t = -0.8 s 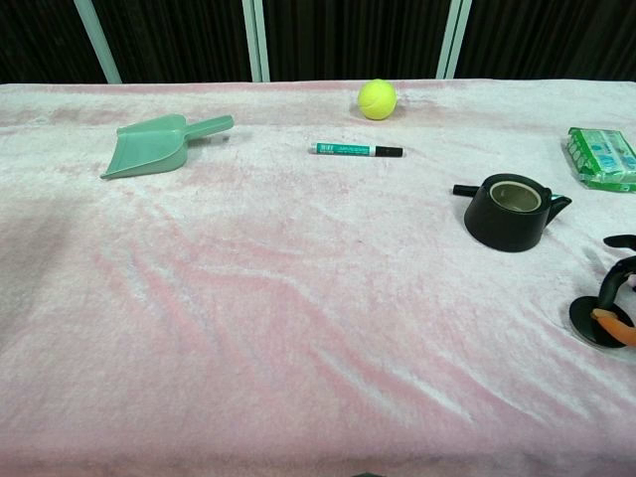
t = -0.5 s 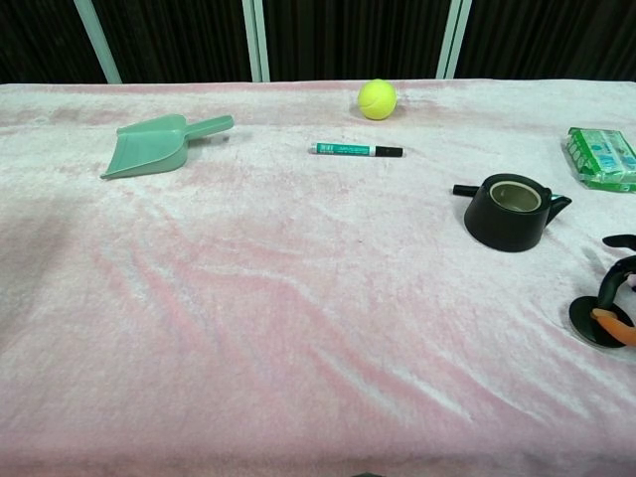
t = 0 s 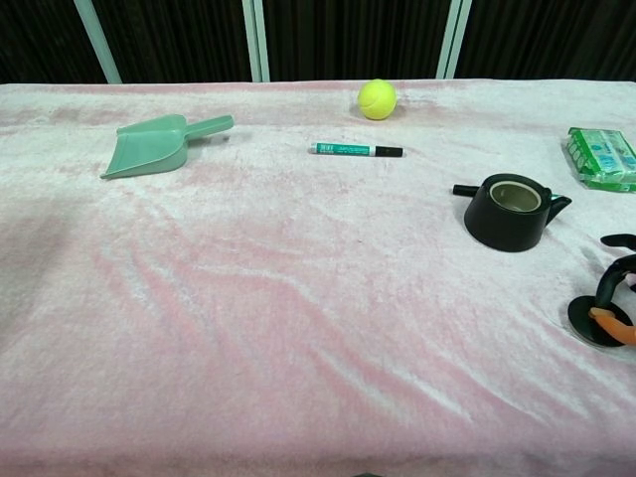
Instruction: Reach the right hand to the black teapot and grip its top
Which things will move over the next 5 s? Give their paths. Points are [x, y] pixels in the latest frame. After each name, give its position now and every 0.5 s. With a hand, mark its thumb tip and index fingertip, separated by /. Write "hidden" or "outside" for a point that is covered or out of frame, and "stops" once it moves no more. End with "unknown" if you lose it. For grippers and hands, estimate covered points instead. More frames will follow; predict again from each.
black teapot lid: [599, 321] [598, 321] [599, 299] [606, 227] [583, 172] [550, 159] [537, 171] [530, 182] [524, 190] [520, 193] [519, 194]
black five-fingered robot hand: [596, 317]/[600, 308] [594, 317]/[598, 307] [596, 295]/[600, 285] [604, 221]/[609, 212] [581, 165]/[585, 157] [547, 152]/[550, 144] [533, 164]/[536, 156] [526, 174]/[529, 167] [521, 183]/[524, 176] [517, 187]/[520, 180] [515, 188]/[518, 181]

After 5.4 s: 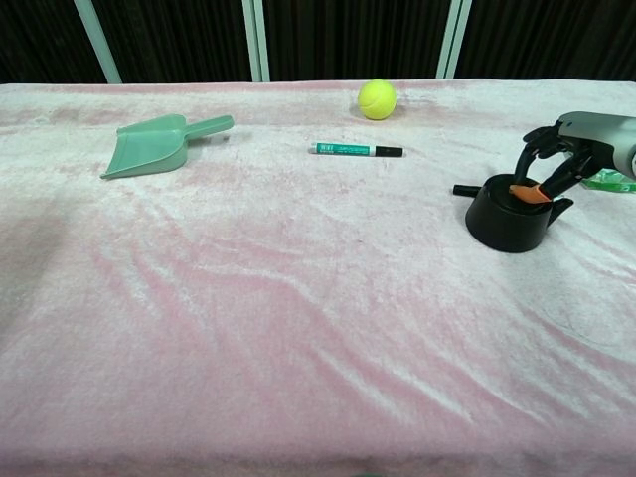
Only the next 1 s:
black five-fingered robot hand: [514, 191]/[518, 184] [519, 192]/[522, 168] [526, 191]/[528, 116]

